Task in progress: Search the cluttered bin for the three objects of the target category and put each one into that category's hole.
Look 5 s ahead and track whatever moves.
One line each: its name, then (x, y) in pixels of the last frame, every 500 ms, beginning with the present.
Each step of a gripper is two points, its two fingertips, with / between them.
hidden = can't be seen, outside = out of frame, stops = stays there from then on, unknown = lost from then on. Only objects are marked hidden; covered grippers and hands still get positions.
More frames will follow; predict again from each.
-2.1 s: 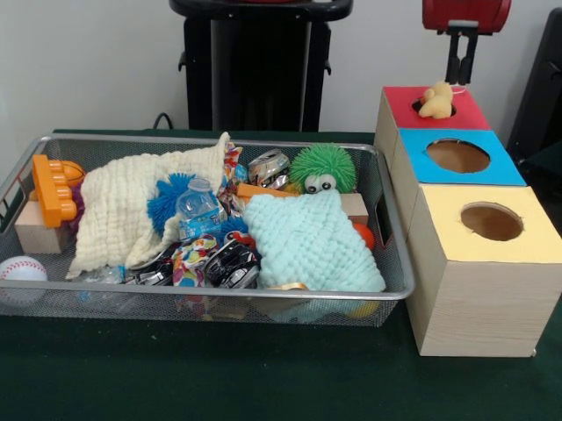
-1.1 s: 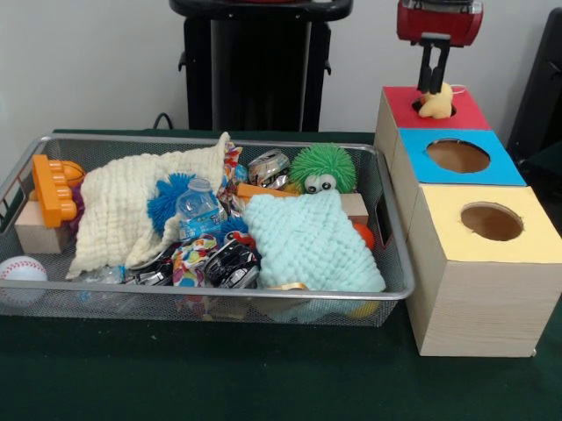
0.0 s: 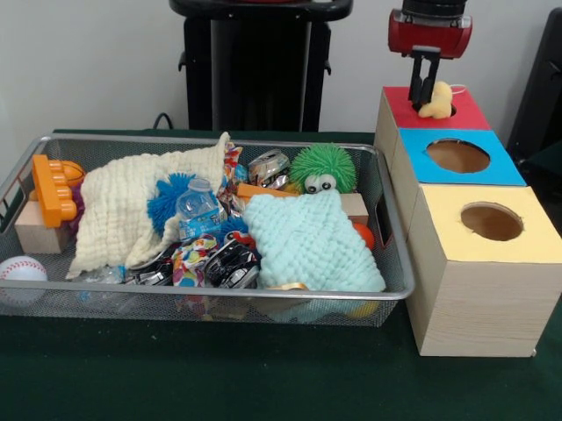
gripper: (415, 100)/(415, 100) (422, 91)/(422, 91) (425, 86)/(425, 86) (427, 96)/(427, 96) (433, 106)/(433, 106) (429, 119)/(429, 119) (418, 133)/(418, 133) (430, 93)/(430, 93) (438, 29)/(438, 29) (393, 51)/(393, 51) (345, 53)/(345, 53)

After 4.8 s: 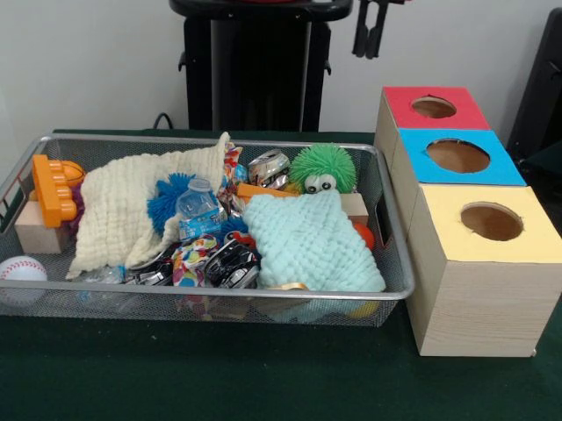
gripper: (363, 53)/(363, 53) (330, 55)/(330, 55) (323, 68)/(323, 68) (325, 79)/(325, 79) (313, 90)/(313, 90) (300, 119)/(300, 119) (293, 165)/(293, 165) (292, 176)/(292, 176) (292, 173)/(292, 173) (294, 196)/(294, 196) (307, 233)/(307, 233)

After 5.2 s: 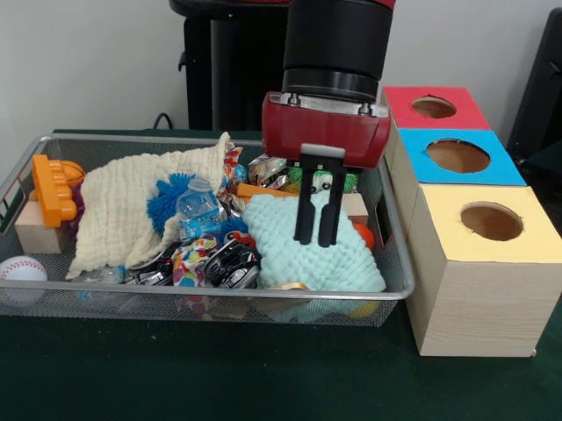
light blue cloth: (311, 251) (311, 251) (311, 251) (311, 251) (311, 251) (311, 251) (312, 252) (315, 256) (316, 261) (302, 250) (260, 216)
clear water bottle with blue label: (199, 214) (199, 214) (199, 214) (199, 214) (199, 214) (199, 214) (199, 214) (199, 214) (197, 215) (194, 216) (188, 216)
crushed black can: (232, 266) (232, 266) (232, 266) (232, 266) (232, 266) (232, 266) (232, 266) (232, 266) (231, 266) (222, 265) (207, 265)
gripper: (314, 238)/(314, 238) (330, 239)/(283, 233) (328, 239)/(282, 233) (324, 238)/(279, 232) (318, 243)/(275, 237) (317, 254)/(279, 249) (320, 243)/(286, 240) (326, 247)/(294, 245) (321, 262)/(294, 261) (301, 252)/(300, 252) (249, 179)/(249, 178)

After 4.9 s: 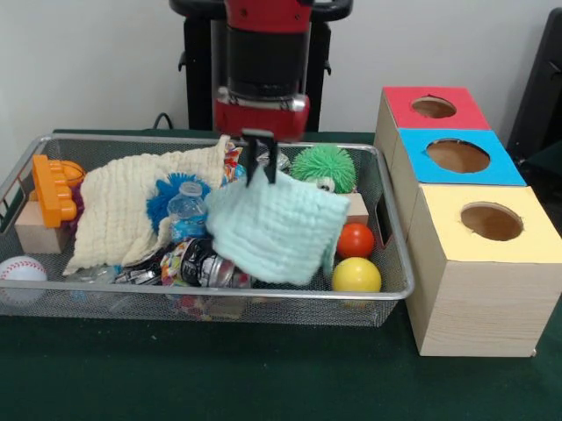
light blue cloth: (276, 225) (196, 181) (179, 172) (181, 173) (186, 153) (250, 132) (305, 122) (322, 121) (330, 124) (354, 130) (367, 139)
gripper: (263, 195)/(263, 195) (187, 129)/(187, 129) (166, 123)/(166, 123) (173, 127)/(173, 127) (169, 107)/(169, 107) (232, 85)/(232, 85) (294, 75)/(294, 75) (312, 73)/(312, 73) (320, 76)/(320, 76) (343, 79)/(342, 80) (361, 85)/(360, 85)

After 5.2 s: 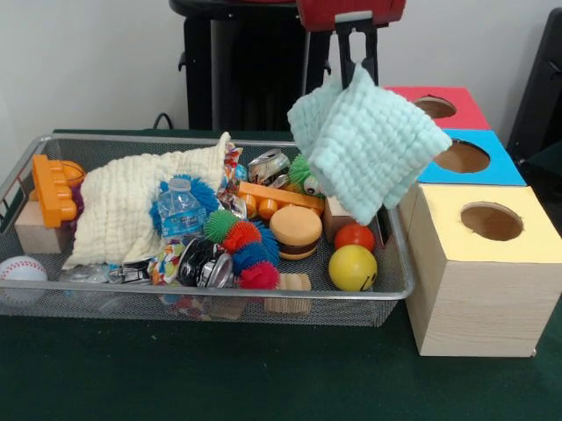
light blue cloth: (368, 143) (294, 219) (306, 233) stops
green spiky ball: hidden (297, 213) (314, 260) stops
blue spiky ball: (184, 206) (184, 206) (184, 206) (184, 206) (184, 206) (184, 206) (184, 206) (184, 206) (185, 210) (190, 216) (198, 219)
clear water bottle with blue label: (183, 214) (183, 214) (183, 214) (183, 214) (183, 214) (183, 214) (183, 214) (183, 214) (184, 215) (188, 216) (194, 216)
gripper: (360, 92)/(355, 92) (369, 94)/(331, 99) (332, 97)/(293, 101) (241, 102)/(201, 104) (205, 124)/(167, 125) (218, 148)/(183, 150) (219, 165)/(187, 169) (182, 171)/(151, 174) (189, 187)/(160, 191) (201, 218)/(178, 222) (195, 217)/(195, 217)

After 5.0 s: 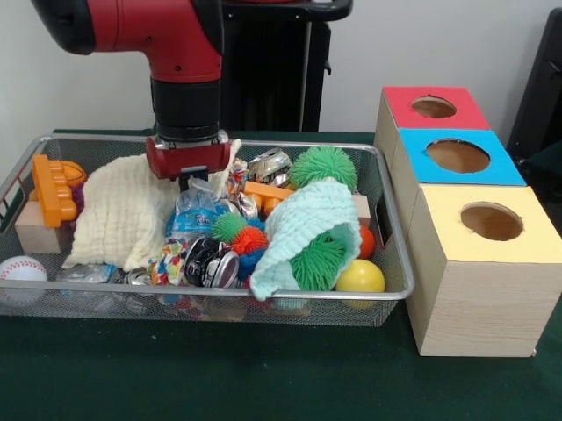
blue spiky ball: (197, 221) (213, 199) (248, 158) (274, 163) (269, 208) (250, 200) stops
gripper: (194, 219)/(194, 219) (207, 189)/(207, 189) (245, 138)/(245, 138) (292, 120)/(263, 124) (297, 119)/(263, 124) (243, 124)/(209, 127) (199, 136)/(165, 138) (191, 152)/(158, 154) (175, 181)/(143, 183) (154, 209)/(124, 212) (135, 220)/(135, 220)

